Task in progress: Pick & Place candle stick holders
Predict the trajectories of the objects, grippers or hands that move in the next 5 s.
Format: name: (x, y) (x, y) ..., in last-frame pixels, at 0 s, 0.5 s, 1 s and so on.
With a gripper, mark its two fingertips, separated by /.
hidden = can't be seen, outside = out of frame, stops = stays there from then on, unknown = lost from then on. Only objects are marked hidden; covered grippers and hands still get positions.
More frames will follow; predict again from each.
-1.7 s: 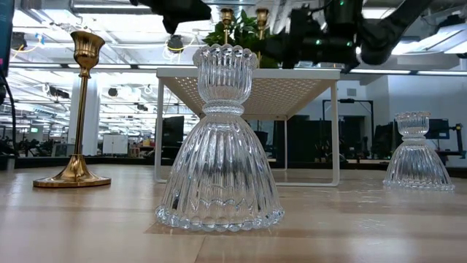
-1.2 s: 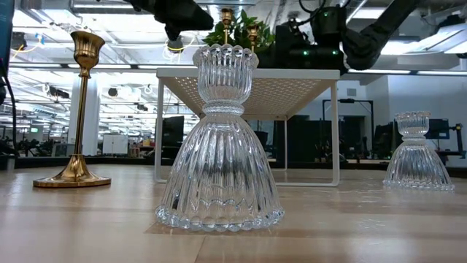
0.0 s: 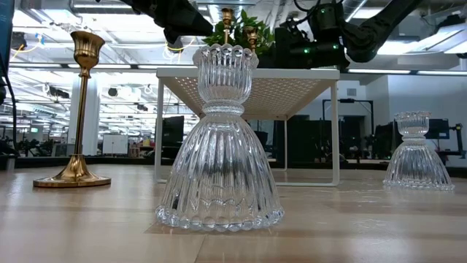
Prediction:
tall brass candlestick holder: (226, 51) (226, 51) (226, 51) (226, 51) (226, 51) (225, 51) (223, 51) (223, 51) (223, 51) (221, 51) (217, 51)
robot's left gripper: (212, 36)/(212, 33) (211, 38)/(211, 35) (211, 38)/(211, 35) (211, 38)/(211, 35) (211, 38)/(211, 35) (211, 38)/(211, 35) (210, 40)/(210, 37) (210, 40)/(210, 37) (207, 44)/(208, 41) stops
robot's right gripper: (246, 62)/(246, 62) (246, 59)/(246, 59) (245, 61)/(246, 62) (248, 63)/(250, 70) (270, 66)/(271, 73) (265, 105)/(265, 105) (260, 101)/(260, 101) (263, 105)/(263, 105) (259, 99)/(259, 99) (267, 107)/(267, 107) (259, 108)/(259, 108)

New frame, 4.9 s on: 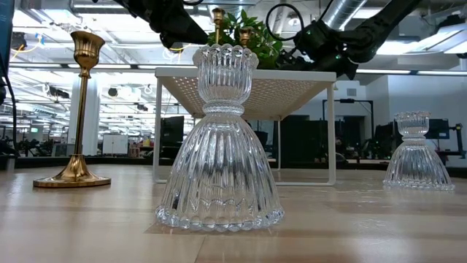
robot's left gripper: (207, 45)/(207, 42) (207, 45)/(207, 42) (207, 45)/(207, 42) (207, 45)/(207, 42) (205, 50)/(205, 48) (185, 90)/(185, 90) (185, 95)/(185, 95) (186, 112)/(186, 112) stops
robot's right gripper: (259, 109)/(259, 109) (258, 104)/(258, 104) (258, 104)/(258, 104) (256, 103)/(256, 103) (262, 81)/(262, 81) (295, 93)/(295, 93) (295, 97)/(295, 97) (298, 100)/(298, 100) (303, 100)/(303, 100) (308, 109)/(308, 109) (308, 105)/(308, 105)

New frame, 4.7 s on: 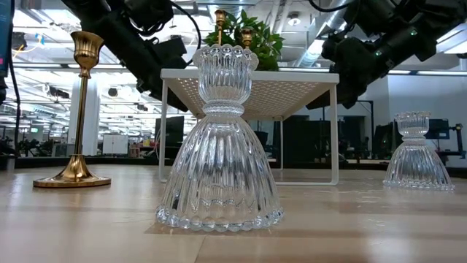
white perforated metal shelf: (249, 121) (239, 121) (240, 121) (249, 121) (256, 121) stops
robot's left gripper: (188, 111)/(188, 111) (188, 111)/(188, 111) (189, 112)/(189, 112) (191, 110)/(191, 110) (188, 109)/(188, 109) (171, 80)/(171, 80) (128, 87)/(128, 87) (77, 118)/(76, 118) (75, 139)/(74, 139) (84, 140)/(71, 137) (93, 143)/(76, 138)
robot's right gripper: (307, 106)/(307, 106) (305, 99)/(305, 99) (306, 102)/(306, 102) (308, 110)/(308, 110) (309, 112)/(309, 112) (318, 114)/(318, 114) (343, 87)/(343, 87) (353, 62)/(353, 62) stops

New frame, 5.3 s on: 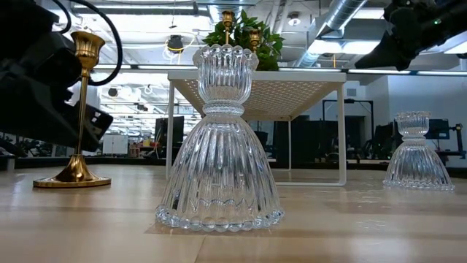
short brass candlestick holder: (80, 114) (84, 96) (87, 79) hidden (196, 11) (218, 13) (233, 15) stops
robot's left gripper: (101, 151)/(85, 147) (95, 155)/(93, 154) (108, 108)/(107, 108) (125, 3)/(124, 2) outside (243, 41)/(244, 41) (253, 48)/(253, 48) (252, 50)/(252, 49) stops
robot's right gripper: (355, 66)/(355, 66) (357, 69)/(357, 69) (358, 71)/(358, 71) (358, 71)/(358, 71) (353, 56)/(353, 56) (332, 12)/(332, 12) (279, 20)/(278, 23) (240, 18)/(239, 28) (234, 19)/(233, 28) (243, 8)/(241, 18) (233, 6)/(231, 18)

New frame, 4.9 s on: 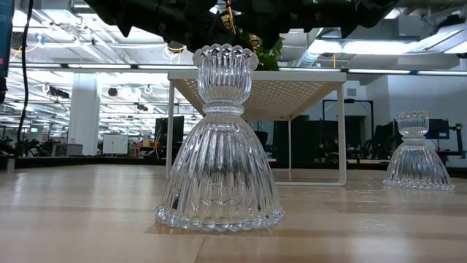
short brass candlestick holder: (231, 17) (231, 16) (235, 18) (236, 18) (241, 21) (281, 36) (287, 62) (282, 72) stops
robot's left gripper: (251, 53)/(251, 53) (252, 50)/(252, 50) (256, 53)/(256, 52) (257, 49)/(257, 49) (253, 41)/(254, 39) (228, 24)/(229, 22) (214, 28)/(214, 28) stops
robot's right gripper: (234, 6)/(231, 19) (233, 8)/(231, 16) (233, 5)/(231, 13) (232, 9)/(232, 10) (234, 16)/(234, 16) (278, 26)/(278, 26) (284, 54)/(284, 54) (278, 69)/(278, 69) (276, 67)/(278, 69) (279, 66)/(283, 74) (300, 69)/(303, 73)

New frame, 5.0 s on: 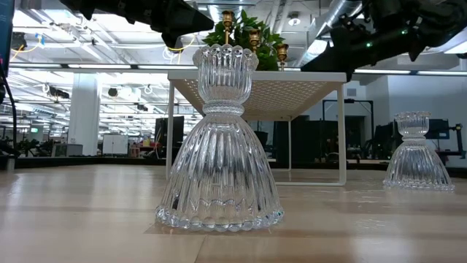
robot's left gripper: (214, 28)/(214, 28) (214, 29)/(214, 29) (214, 29)/(214, 29) (214, 29)/(214, 29) (214, 30)/(214, 29) (214, 30)/(214, 29) (213, 32)/(213, 32) (211, 38)/(211, 38) (210, 32)/(210, 32) stops
robot's right gripper: (300, 69)/(303, 73) (307, 104)/(307, 104) (300, 114)/(300, 114) (296, 110)/(296, 110) (296, 110)/(296, 110) (295, 108)/(295, 108) (298, 104)/(298, 104) (319, 77)/(319, 77) (358, 66)/(358, 66) (394, 50)/(394, 50) (413, 73)/(413, 75)

